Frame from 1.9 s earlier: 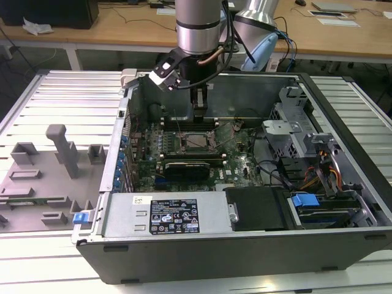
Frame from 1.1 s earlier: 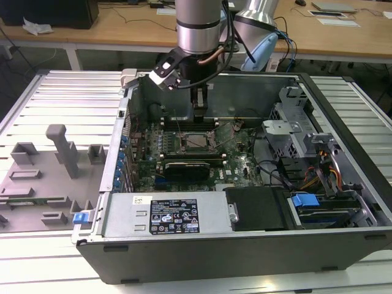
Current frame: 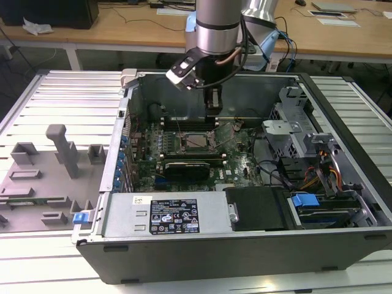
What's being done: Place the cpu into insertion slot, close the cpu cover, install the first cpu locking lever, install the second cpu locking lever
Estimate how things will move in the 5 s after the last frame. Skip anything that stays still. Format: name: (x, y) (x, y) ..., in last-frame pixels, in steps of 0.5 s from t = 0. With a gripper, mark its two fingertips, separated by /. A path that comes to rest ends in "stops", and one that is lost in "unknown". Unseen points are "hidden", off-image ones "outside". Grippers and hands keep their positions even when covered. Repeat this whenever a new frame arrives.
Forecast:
gripper: (210, 122)/(210, 122) (220, 122)/(220, 122) (229, 123)/(229, 122) (235, 123)/(235, 122) (236, 123)/(236, 122) (237, 123)/(237, 123) (238, 124)/(238, 124) (239, 126)/(239, 126) (239, 130)/(239, 130) (239, 131)/(239, 130) (235, 131)/(235, 130)

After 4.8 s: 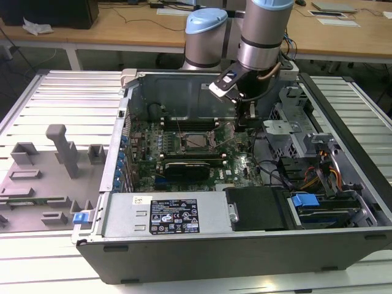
metal CPU cover: (221, 134) (220, 133) (219, 133) (218, 132) (216, 131) (215, 131) (214, 131) (213, 131) stops
CPU locking lever: (224, 142) (223, 141) (223, 141) (221, 140) (219, 138) (218, 138) (217, 137) (216, 137) stops
gripper: (238, 131)/(238, 131) (235, 131)/(235, 130) (234, 130)/(233, 130) (232, 130)/(232, 130) (229, 130)/(228, 130) (224, 130)/(224, 130) (222, 130)/(222, 129) (221, 129)/(221, 129) (222, 126)/(222, 126) stops

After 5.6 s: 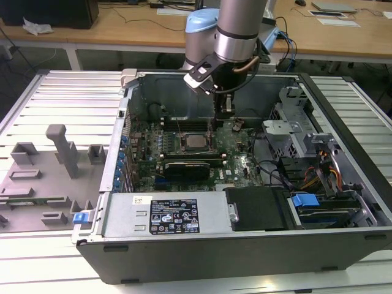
metal CPU cover: (209, 130) (201, 137) (197, 141) stops
CPU locking lever: (211, 136) (202, 144) (196, 148) stops
gripper: (218, 126)/(218, 126) (216, 126)/(216, 126) (211, 126)/(211, 126) (206, 127)/(206, 127) (204, 129)/(204, 129) (202, 130)/(202, 130) (201, 132)/(200, 132) stops

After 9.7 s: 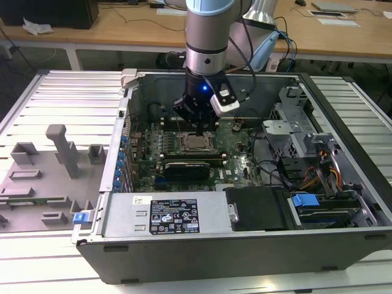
gripper: (199, 134)/(199, 134) (199, 134)/(199, 134) (199, 134)/(199, 134) (198, 136)/(198, 136) (193, 138)/(193, 138) (189, 140)/(189, 140) (186, 141)/(186, 141) stops

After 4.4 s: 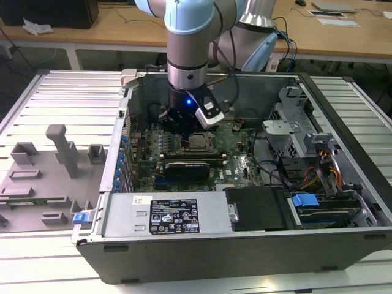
gripper: (186, 143)/(185, 143) (186, 143)/(186, 143) (186, 140)/(186, 140) (186, 139)/(186, 139) (193, 139)/(192, 139) (198, 139)/(198, 139) (199, 138)/(198, 138) (199, 132)/(199, 132) (199, 129)/(199, 129) stops

